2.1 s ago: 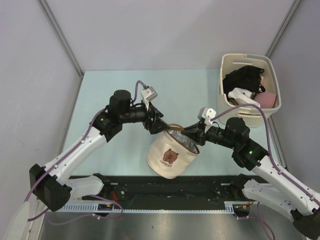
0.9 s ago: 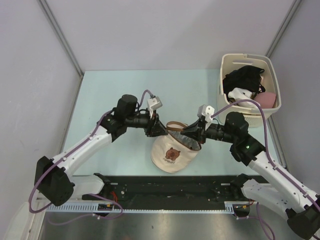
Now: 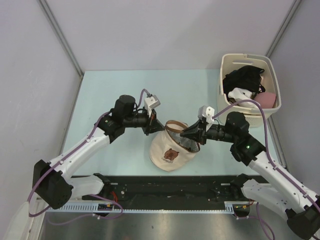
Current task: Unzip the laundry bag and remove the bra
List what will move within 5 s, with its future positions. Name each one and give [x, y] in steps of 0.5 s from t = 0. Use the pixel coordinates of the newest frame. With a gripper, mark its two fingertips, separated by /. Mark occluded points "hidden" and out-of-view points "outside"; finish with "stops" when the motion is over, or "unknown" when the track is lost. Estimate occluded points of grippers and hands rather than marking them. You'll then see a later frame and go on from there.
cream laundry bag with bear print: [173, 146] [176, 141] [177, 138] [174, 134] [172, 140] [172, 145] [171, 142] [168, 130] [167, 128] [166, 129] [168, 133]
white bra: hidden [178, 142] [178, 139] [173, 131] [171, 141] [170, 144] [169, 143] [166, 134] [164, 132] [162, 133] [168, 122]
black bra: hidden [181, 150] [180, 147] [170, 137] [170, 148] [169, 150] [170, 148] [173, 139] [171, 137] [170, 137] [167, 138]
robot's left gripper: [164, 128]/[164, 128] [171, 124]/[171, 124] [155, 107]/[167, 114] [153, 108]/[164, 117] [158, 108]/[165, 126] [175, 115]/[176, 131] [177, 122]/[177, 122] [164, 107]/[164, 107] [164, 109]/[164, 109] [163, 111]/[163, 111] [160, 112]/[160, 112]
robot's right gripper: [180, 133]/[180, 132] [186, 139]/[186, 139] [186, 119]/[186, 119] [176, 117]/[176, 117] [181, 126]/[181, 126] [179, 129]/[179, 129] [183, 127]/[192, 114] [187, 120]/[194, 117] [169, 128]/[182, 125] [167, 131]/[167, 131] [171, 117]/[171, 117]

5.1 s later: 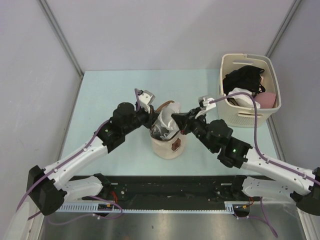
cream laundry bag with bear print: [168, 134] [170, 135] [170, 136] [170, 137] [169, 138] [168, 139] [167, 138] [166, 138] [166, 137] [169, 138] [173, 141]
white bra: [169, 119] [194, 92] [229, 63] [252, 69] [251, 78] [252, 81] stops
black bra: [166, 139] [169, 138] [170, 137] [170, 137] [170, 138] [169, 140] [168, 141] [166, 142] [166, 141] [169, 144] [168, 132]
robot's left gripper: [160, 113]/[160, 113] [160, 114]/[160, 115] [161, 117]/[161, 117] [160, 117]/[160, 117] [156, 120]/[156, 121] [156, 121]/[156, 121] [154, 119]/[154, 119] [154, 117]/[154, 118] [156, 115]/[156, 115] stops
robot's right gripper: [174, 114]/[174, 114] [205, 79]/[205, 79] [241, 43]/[241, 43] [269, 51]/[269, 51] [246, 70]/[256, 81] [243, 60]/[257, 71] [178, 115]/[191, 111] [162, 137]/[170, 133] [161, 150]/[176, 144] [168, 143]/[168, 143] [169, 128]/[169, 128]

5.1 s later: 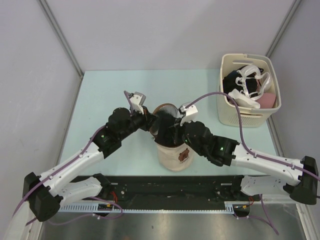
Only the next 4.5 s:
cream laundry bag with bear print: [173, 142] [175, 144] [175, 144] [174, 141] [171, 141] [160, 128] [150, 127] [138, 127] [130, 125] [132, 127]
black bra: [167, 130] [179, 115] [218, 86] [257, 59] [255, 79] stops
robot's left gripper: [157, 116]/[157, 116] [158, 118]/[158, 118] [159, 118]/[159, 118] [161, 117]/[161, 117] [158, 117]/[158, 117] [146, 109]/[146, 109] [134, 101]/[134, 101] [115, 97]/[134, 96] [111, 115]/[130, 114] [111, 117]/[130, 116]
robot's right gripper: [169, 128]/[169, 128] [185, 103]/[185, 103] [230, 65]/[230, 65] [266, 46]/[266, 46] [253, 54]/[268, 65] [242, 54]/[262, 63] [226, 89]/[246, 95] [204, 106]/[224, 106] [196, 118]/[215, 117] [198, 117]/[217, 116]

